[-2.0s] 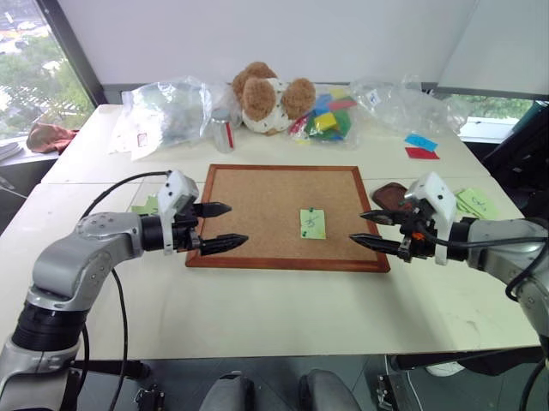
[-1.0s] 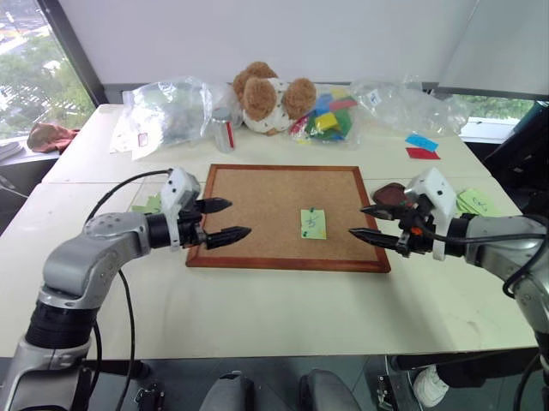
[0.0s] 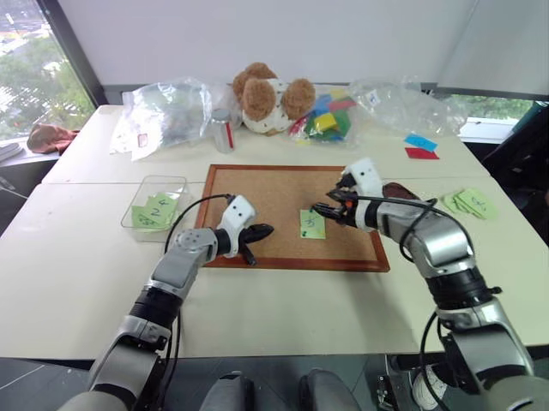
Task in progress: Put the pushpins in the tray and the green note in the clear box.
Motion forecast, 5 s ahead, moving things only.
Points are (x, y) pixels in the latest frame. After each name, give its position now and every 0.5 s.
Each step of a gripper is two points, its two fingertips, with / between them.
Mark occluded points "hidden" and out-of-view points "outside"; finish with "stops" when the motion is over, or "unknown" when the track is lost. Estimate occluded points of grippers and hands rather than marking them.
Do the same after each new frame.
green pushpin: (311, 210) (311, 210) (308, 209) (344, 187) (393, 170) hidden hidden hidden (402, 203) (402, 203) hidden
yellow pushpin: (318, 232) (318, 232) (318, 232) (318, 232) (318, 232) (318, 232) (318, 232) (318, 232) (318, 232) (318, 232) (323, 205)
right gripper: (326, 193)/(311, 206) (313, 207)/(307, 213) (306, 206)/(305, 209) (343, 184)/(341, 187) (392, 175)/(390, 177) (392, 191)/(388, 194) (386, 190)/(373, 199) (363, 203)/(339, 219) (334, 224)/(321, 234) (321, 230)/(317, 234) (323, 202)/(321, 205)

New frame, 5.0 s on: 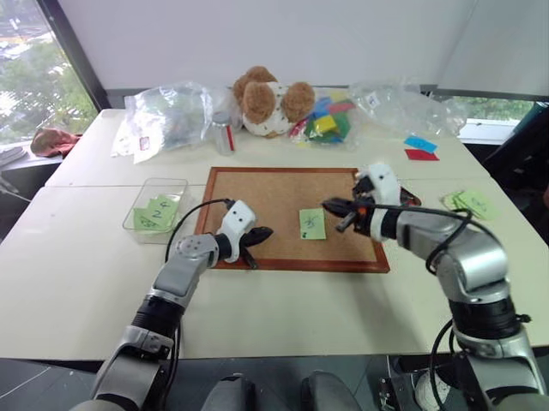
green paper note: (312, 223) (312, 223) (312, 223) (312, 223) (312, 223) (312, 223) (312, 223) (311, 215) (315, 188) (305, 193) (294, 199)
yellow pushpin: (323, 205) (384, 173) hidden hidden hidden (400, 201) (400, 201) (400, 201) hidden hidden hidden
green pushpin: (304, 234) (304, 234) (304, 234) (304, 234) (304, 234) (304, 234) (303, 233) (303, 224) (308, 202) (301, 209) (295, 216)
left gripper: (272, 229)/(274, 231) (273, 229)/(274, 231) (271, 229)/(273, 232) (270, 229)/(272, 232) (270, 229)/(272, 232) (270, 229)/(272, 232) (270, 229)/(272, 232) (270, 229)/(273, 233) (273, 228)/(280, 236) (287, 218)/(293, 223) (301, 209)/(305, 211)
right gripper: (323, 202)/(321, 205) (384, 170)/(382, 172) (392, 189)/(389, 192) (390, 187)/(381, 192) (352, 194)/(329, 209) (314, 219)/(296, 234) (305, 228)/(295, 238) (303, 222)/(301, 225) (307, 200)/(304, 203) (300, 207)/(298, 210) (294, 214)/(291, 217)

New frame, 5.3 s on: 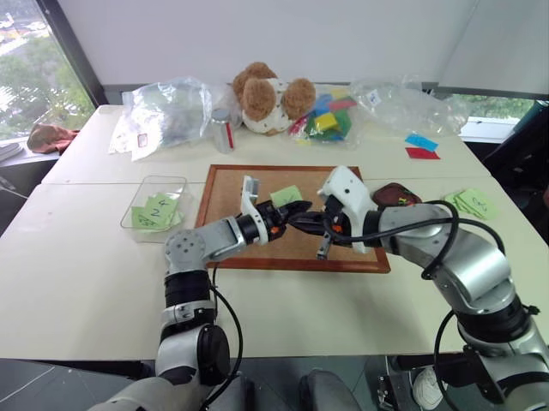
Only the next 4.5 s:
green paper note: (288, 202) (280, 202) (273, 200) (269, 198) (259, 183) (207, 164) (150, 170) (141, 189) (154, 203) (159, 208)
green pushpin: (291, 220) (341, 199) (390, 179) hidden hidden hidden hidden hidden hidden hidden
left gripper: (309, 203)/(312, 204) (296, 198)/(300, 199) (285, 192)/(288, 192) (280, 188)/(283, 189) (270, 172)/(274, 173) (217, 152)/(221, 153) (161, 163)/(165, 164) (147, 171)/(152, 173) (150, 163)/(156, 164) (170, 153)/(178, 155)
right gripper: (290, 218)/(287, 221) (341, 196)/(338, 199) (391, 180)/(389, 182) (394, 189)/(384, 195) (349, 190)/(342, 215) (320, 194)/(316, 227) (310, 196)/(306, 231) stops

